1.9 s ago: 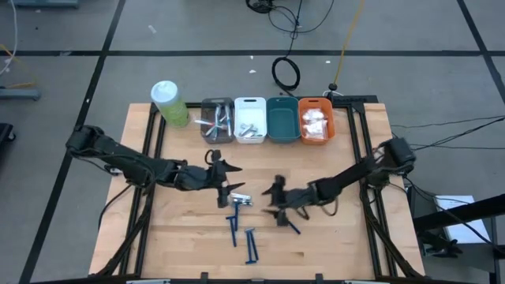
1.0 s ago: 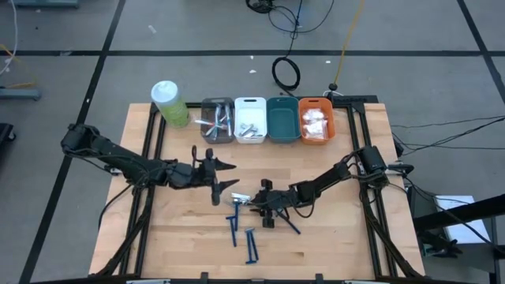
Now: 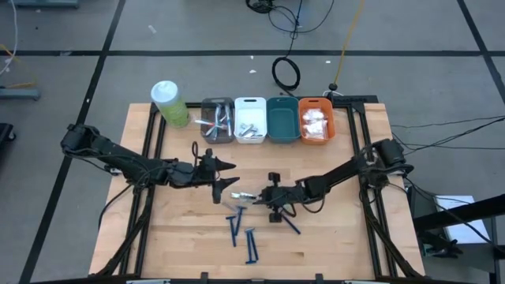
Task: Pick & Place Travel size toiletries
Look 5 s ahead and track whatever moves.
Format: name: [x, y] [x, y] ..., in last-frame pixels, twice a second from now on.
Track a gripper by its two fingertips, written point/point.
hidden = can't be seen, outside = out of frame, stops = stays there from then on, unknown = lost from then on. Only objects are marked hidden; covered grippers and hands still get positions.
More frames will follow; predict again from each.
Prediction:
small silver tube: [249, 197] [261, 189] [263, 192] [263, 192] [263, 192] hidden hidden hidden hidden [262, 123] [262, 123]
robot's left gripper: [237, 166]/[240, 178] [246, 183]/[248, 195] [262, 191]/[262, 202] [263, 183]/[264, 194] [267, 193]/[267, 195] [268, 186]/[268, 188] [269, 163]/[269, 165] [253, 114]/[255, 116] [251, 113]/[254, 115] [260, 126]/[263, 135] [234, 193]/[231, 203]
robot's right gripper: [256, 200]/[256, 198] [271, 191]/[271, 189] [270, 195]/[270, 193] [269, 195]/[269, 193] [270, 196]/[269, 194] [273, 196]/[273, 187] [290, 188]/[291, 178] [295, 183]/[296, 173] stops

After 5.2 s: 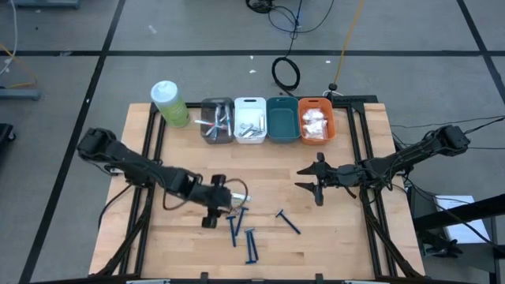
slim silver tube: [230, 207] hidden hidden hidden hidden hidden hidden [249, 129] stops
robot's left gripper: [231, 201]/[230, 211] [232, 204]/[230, 214] [231, 207]/[231, 211] [238, 210]/[238, 211] [261, 174]/[261, 175] [254, 115]/[255, 116] [251, 114]/[253, 116] [256, 122]/[261, 130] [250, 180]/[247, 193] [239, 183]/[238, 196] [239, 185]/[238, 197]

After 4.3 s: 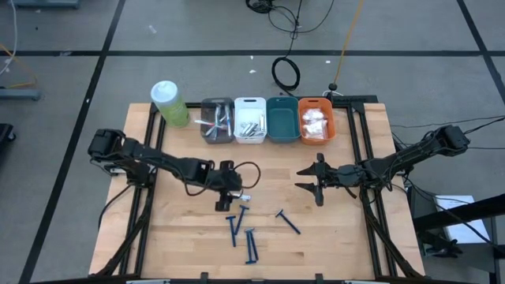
small silver tube: [241, 196] [241, 196] [241, 196] [241, 196] [247, 184] [250, 164] [248, 136] [247, 114] hidden [250, 127] [250, 127]
robot's left gripper: [240, 183]/[238, 196] [236, 184]/[235, 197] [238, 187]/[237, 200] [238, 192]/[237, 200] [238, 194]/[238, 196] [254, 158]/[254, 160] [247, 113]/[249, 114] [248, 113]/[250, 114] [250, 116]/[258, 122] [254, 137]/[259, 149] [255, 152]/[258, 166]
robot's right gripper: [295, 183]/[296, 174] [295, 183]/[296, 174] [295, 183]/[296, 174] [295, 183]/[296, 173] [295, 183]/[296, 174] [295, 183]/[296, 173] [295, 183]/[296, 173] [295, 183]/[296, 173] [295, 183]/[296, 173] [291, 206]/[290, 196] [288, 230]/[289, 222]

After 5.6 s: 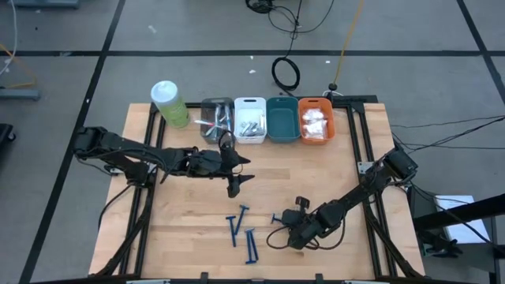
blue disposable razor: [286, 222] [288, 210] [290, 197] [293, 184] [293, 184] [291, 182] [283, 152] [280, 133] [281, 130] stops
robot's left gripper: [252, 161]/[255, 175] [258, 164]/[261, 178] [279, 171]/[280, 186] [292, 173]/[292, 189] [294, 178]/[294, 189] [294, 183]/[294, 184] [286, 157]/[286, 158] [284, 113]/[284, 113] [281, 107]/[283, 109] [278, 116]/[283, 124] [243, 170]/[246, 181]
robot's right gripper: [295, 218]/[296, 217] [291, 197]/[291, 196] [290, 184]/[290, 183] [292, 185]/[292, 184] [292, 186]/[292, 185] [292, 186]/[292, 184] [290, 191]/[290, 179] [291, 185]/[293, 173] stops

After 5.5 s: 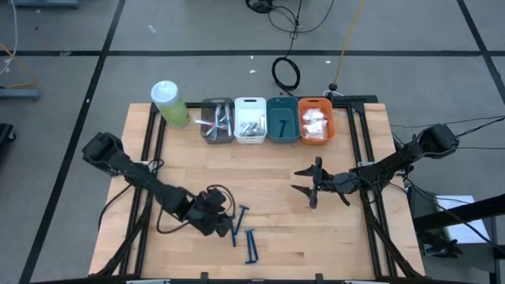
blue disposable razor: [232, 230] [232, 230] [231, 229] [229, 225] [226, 218] [223, 211] [224, 207] [226, 206] hidden [271, 118] [275, 118]
robot's left gripper: [227, 210]/[233, 219] [227, 223]/[234, 230] [216, 218]/[223, 225] [209, 201]/[217, 207] [213, 194]/[222, 200] [217, 199]/[226, 205] [217, 198]/[226, 204] [226, 195]/[227, 196] [256, 179]/[256, 180] [275, 116]/[276, 116] [282, 113]/[283, 113]

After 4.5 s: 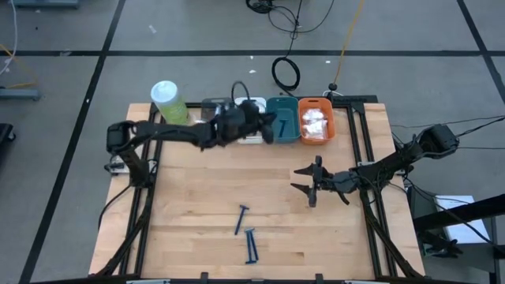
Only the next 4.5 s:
blue disposable razor: [271, 118] [275, 118] [276, 115] [279, 115] [279, 115] [280, 120] stops
robot's left gripper: [275, 116]/[276, 116] [282, 113]/[283, 113] [279, 108]/[281, 109] [277, 106]/[284, 112] [276, 105]/[284, 108] [277, 108]/[286, 113] [278, 142]/[281, 153] [244, 203]/[249, 216] [232, 207]/[241, 218] [226, 205]/[233, 212]

